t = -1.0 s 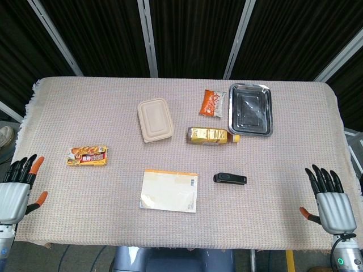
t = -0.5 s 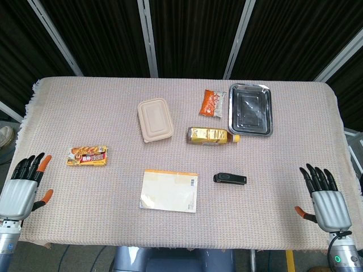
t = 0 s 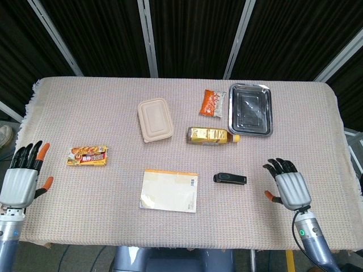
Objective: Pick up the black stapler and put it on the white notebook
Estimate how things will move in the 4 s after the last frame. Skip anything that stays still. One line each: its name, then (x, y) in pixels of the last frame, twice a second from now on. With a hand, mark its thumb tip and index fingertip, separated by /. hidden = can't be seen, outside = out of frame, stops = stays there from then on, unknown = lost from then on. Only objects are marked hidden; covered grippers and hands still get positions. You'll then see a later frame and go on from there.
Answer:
black stapler: (230, 178) (230, 178) (230, 178) (230, 179) (230, 178) (222, 183) (194, 192) (174, 195) (166, 195)
left robot hand: (52, 177)/(48, 144) (57, 174)/(57, 141) (58, 173)/(58, 140) (56, 173)/(57, 140) (56, 173)/(56, 140) (56, 173)/(57, 141) (55, 169)/(55, 137) stops
right robot hand: (265, 192)/(263, 166) (248, 189)/(245, 167) (235, 189)/(233, 168) (227, 186)/(226, 171) (225, 182)/(223, 170) (217, 188)/(215, 174) (189, 197)/(185, 182) (168, 200)/(164, 185) (161, 200)/(152, 179)

